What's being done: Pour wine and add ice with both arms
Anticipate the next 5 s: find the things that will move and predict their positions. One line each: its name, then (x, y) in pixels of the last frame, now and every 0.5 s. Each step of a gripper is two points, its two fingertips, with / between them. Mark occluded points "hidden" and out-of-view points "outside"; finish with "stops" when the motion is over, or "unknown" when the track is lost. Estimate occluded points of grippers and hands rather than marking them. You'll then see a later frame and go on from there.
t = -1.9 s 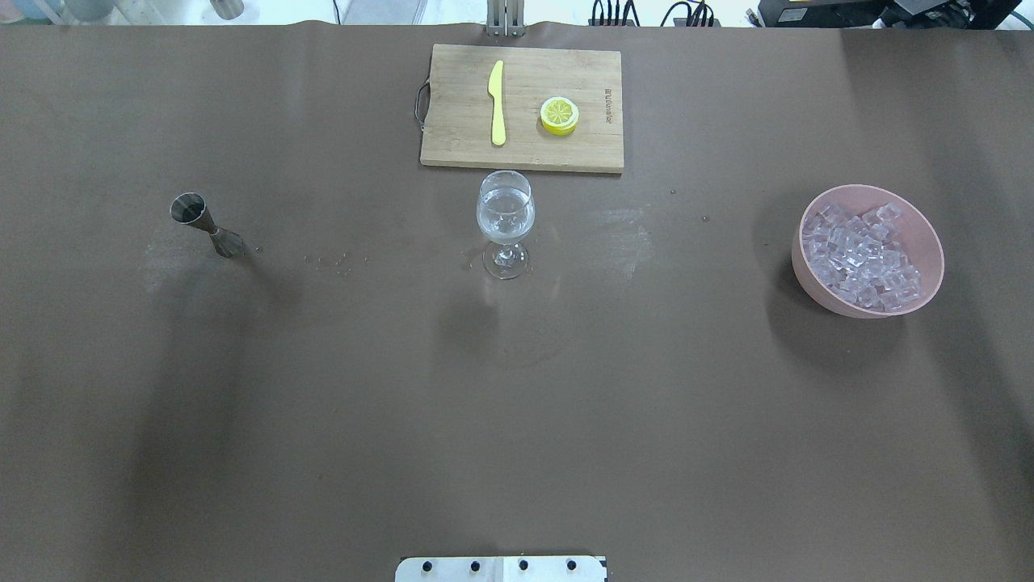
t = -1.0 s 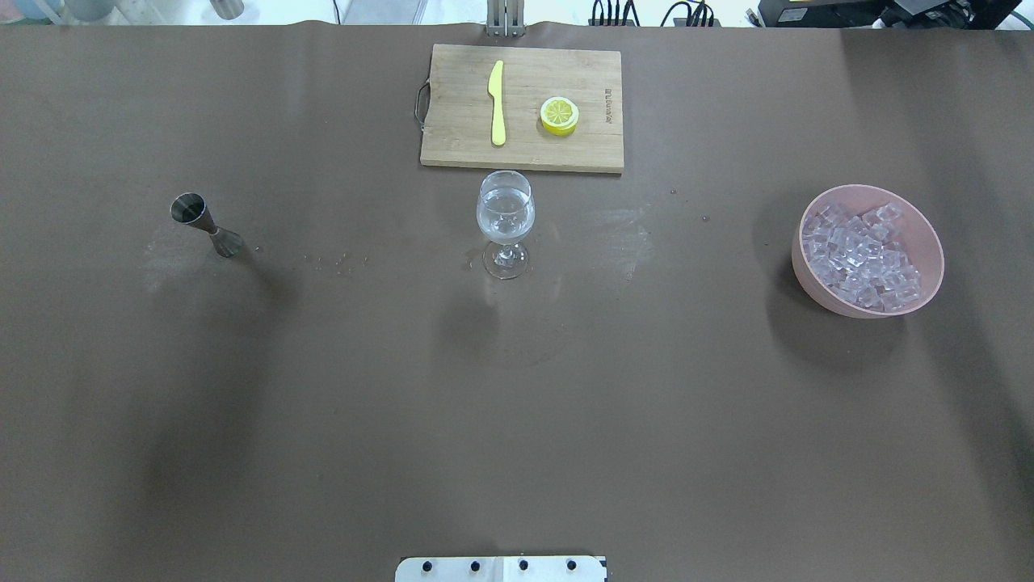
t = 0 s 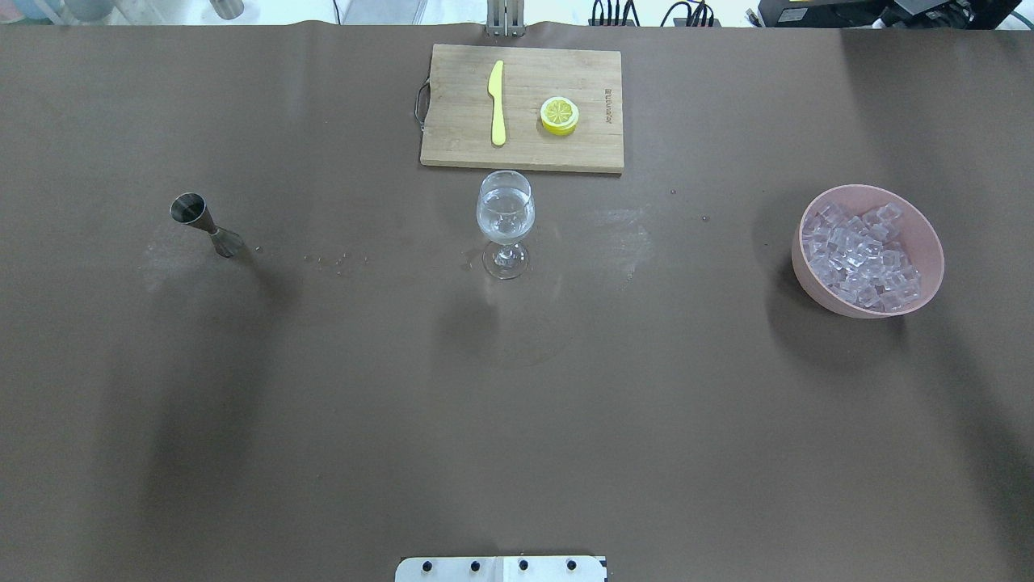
robot's left gripper: outside outside outside outside (46, 125)/(113, 136) (114, 174)/(187, 180) (131, 167)/(203, 166) (160, 183)/(227, 176) (161, 192)/(226, 185) (159, 197)/(224, 190) (163, 206)/(226, 200)

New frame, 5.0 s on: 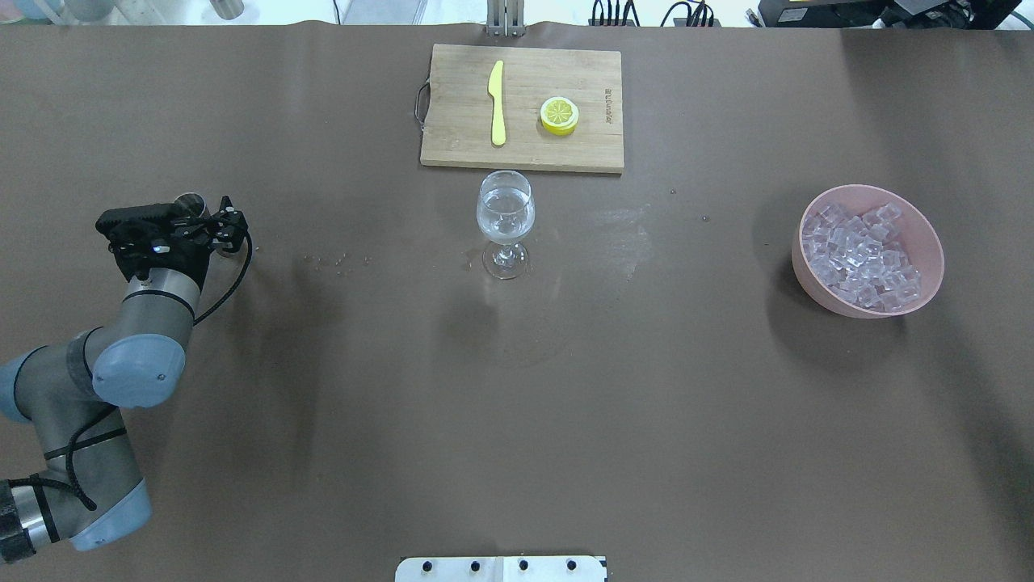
steel jigger: (208, 225) (208, 225) (208, 225) (207, 223) (208, 222) (229, 218) (250, 215) (293, 212) (357, 220) (396, 223) (415, 220)
robot's left gripper: (163, 207)/(227, 200) (171, 217)/(234, 212) (183, 216)/(228, 212) (197, 213)/(218, 211) (200, 212)/(220, 210) (211, 209)/(231, 207) (241, 203)/(261, 203) (297, 199)/(317, 204) (369, 213)/(387, 225) (417, 224)/(432, 239) (415, 210)/(430, 226)

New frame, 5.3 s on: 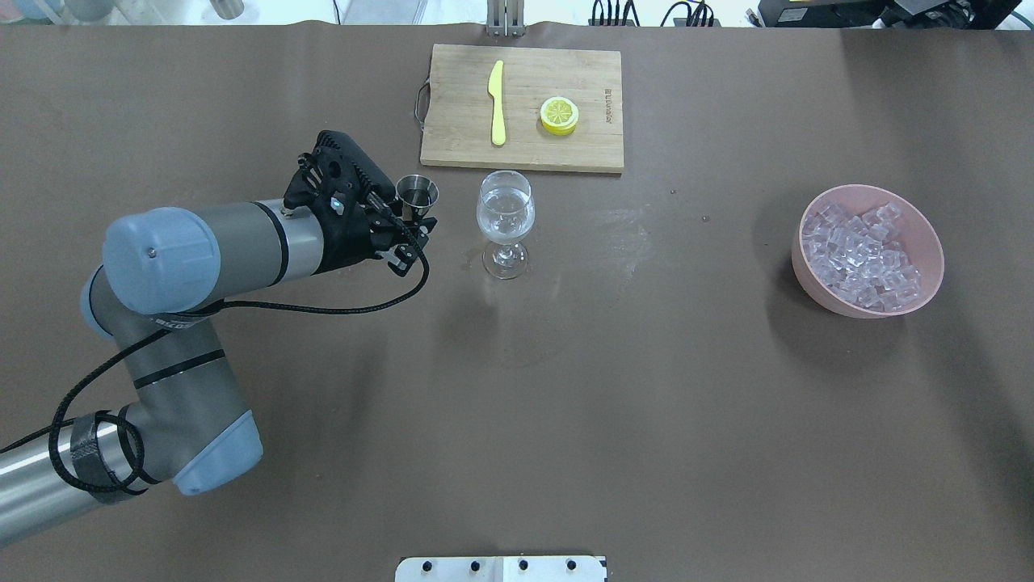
steel jigger: (414, 213) (430, 213) (445, 213) (452, 213) (456, 213) (460, 210) (459, 207) (457, 202) hidden hidden hidden
robot's left gripper: (418, 207)/(433, 223) (439, 202)/(455, 218) (448, 200)/(463, 216) (451, 199)/(466, 216) (453, 197)/(468, 215) (460, 193)/(474, 212) (456, 190)/(470, 210) (451, 184)/(464, 205) (459, 191)/(471, 212) (457, 189)/(468, 211) (446, 178)/(456, 201)

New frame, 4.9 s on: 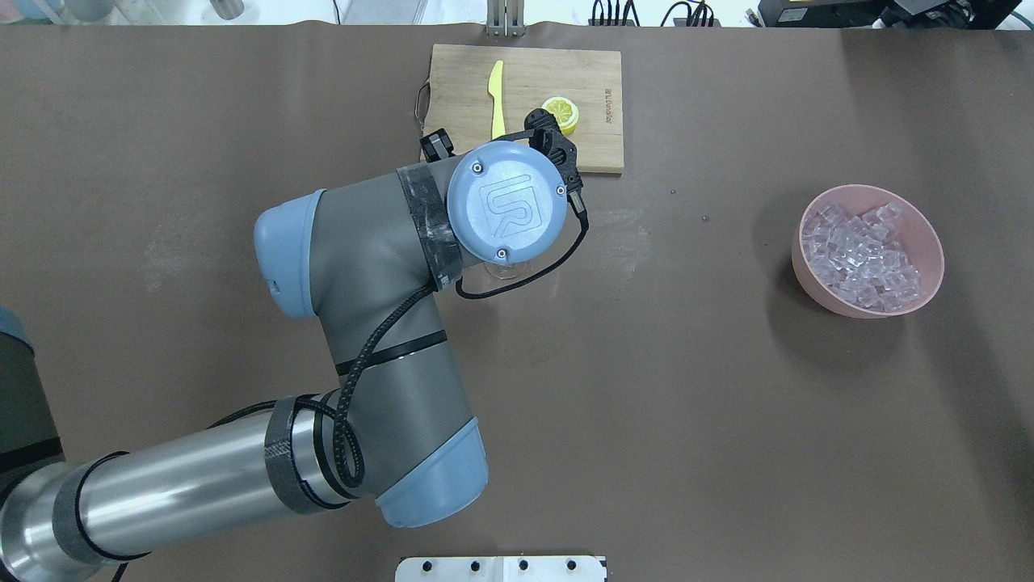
steel jigger: hidden hidden (442, 198) (441, 200) (442, 200) hidden hidden (414, 118) (356, 112) (298, 125) (235, 128)
robot's left gripper: (447, 181)/(457, 203) (449, 180)/(458, 203) (448, 179)/(456, 202) (447, 181)/(454, 205) (447, 181)/(454, 205) (461, 168)/(469, 193) (456, 134)/(467, 158) (420, 115)/(433, 137) (360, 101)/(376, 121) (300, 121)/(321, 131) (225, 118)/(247, 118)

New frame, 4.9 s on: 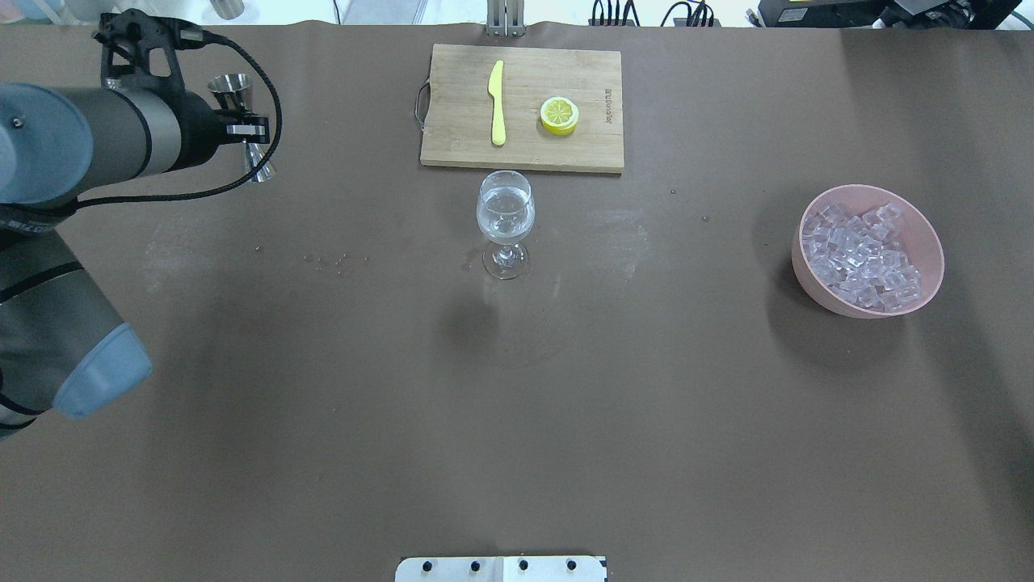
steel jigger: (244, 126) (201, 134) (192, 155) (186, 177) (202, 181) (208, 182) (213, 185) (215, 192) (216, 198) stops
robot's left gripper: (239, 119)/(262, 120) (193, 123)/(214, 117) (164, 159)/(186, 155) (164, 176)/(186, 173) (191, 174)/(211, 170) (199, 175)/(219, 170) (203, 179)/(222, 175) (200, 184)/(226, 180) (177, 193)/(236, 184) (179, 197)/(242, 194) (151, 180)/(218, 183)

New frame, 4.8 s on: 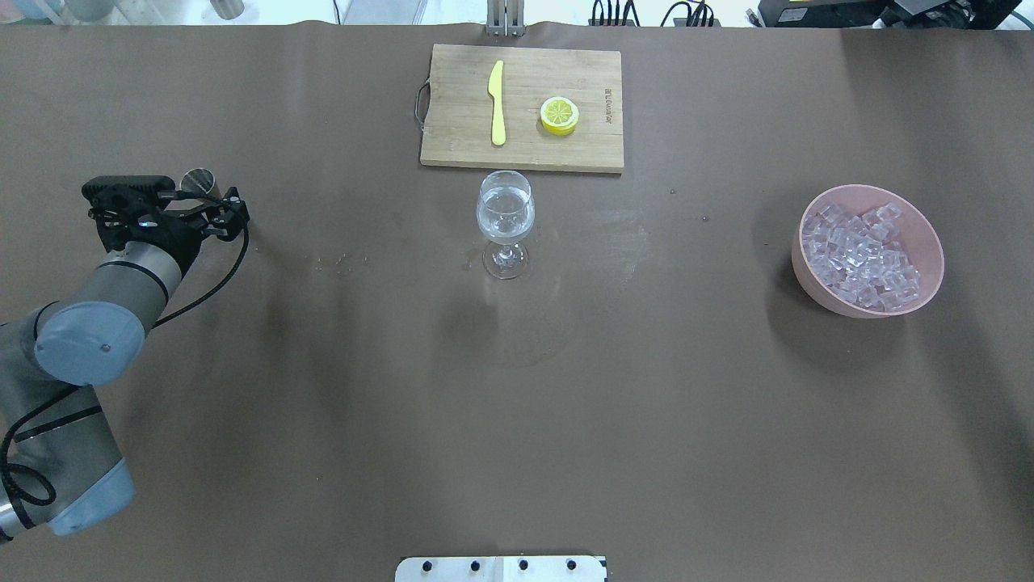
robot's left gripper: (168, 190)/(233, 190) (127, 166)/(196, 175) (17, 119)/(91, 145) outside outside outside outside outside stops
robot's right gripper: outside outside outside outside outside outside outside (1007, 205)/outside (899, 225)/(971, 219) (847, 225)/(910, 220) (841, 237)/(903, 233)

